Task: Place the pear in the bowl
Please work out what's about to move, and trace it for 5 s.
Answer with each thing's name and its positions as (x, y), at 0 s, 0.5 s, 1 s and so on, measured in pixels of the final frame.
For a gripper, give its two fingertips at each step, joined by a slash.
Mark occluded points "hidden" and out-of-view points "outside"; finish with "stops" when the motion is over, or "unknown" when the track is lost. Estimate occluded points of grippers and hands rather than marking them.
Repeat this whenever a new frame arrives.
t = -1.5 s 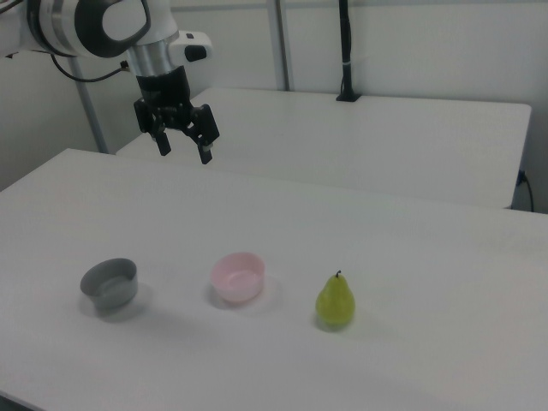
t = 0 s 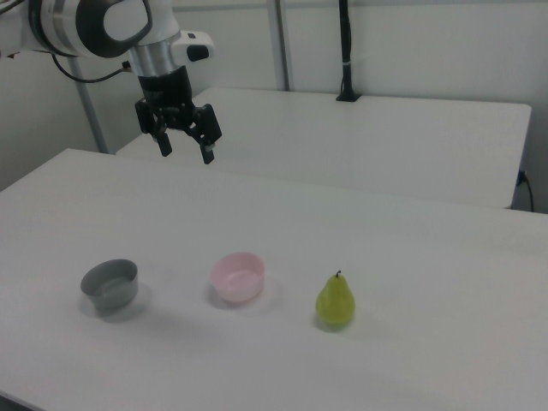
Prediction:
green pear: (336, 302) (336, 302) (336, 302) (336, 302) (336, 302) (336, 300) (327, 286) (281, 232) (248, 241) (229, 254) (236, 264)
gripper: (208, 161)/(170, 154) (239, 169)/(193, 169) (318, 209)/(270, 211) (355, 272)/(309, 269) (359, 295)/(315, 291) (355, 302)/(322, 299) (352, 292)/(319, 289) (303, 238)/(271, 237) (246, 231)/(217, 228) (246, 260)/(219, 257) (252, 264)/(225, 262)

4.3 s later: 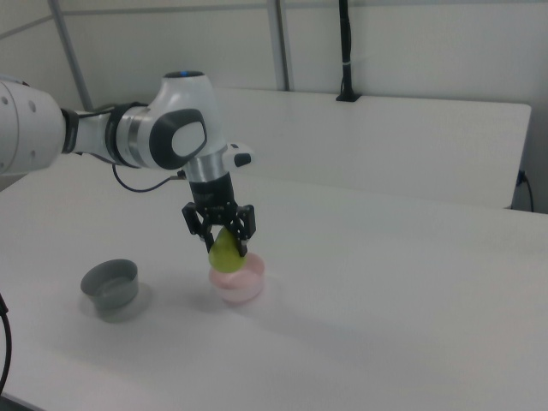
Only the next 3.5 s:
green pear: (227, 250) (234, 261) (237, 266) (239, 269) (241, 271) stops
gripper: (243, 253)/(215, 251) (249, 263)/(223, 261) (254, 268)/(228, 266) (256, 268)/(229, 267) (258, 259)/(223, 258) (249, 210)/(213, 209) (203, 174)/(165, 165) (197, 172)/(160, 161)

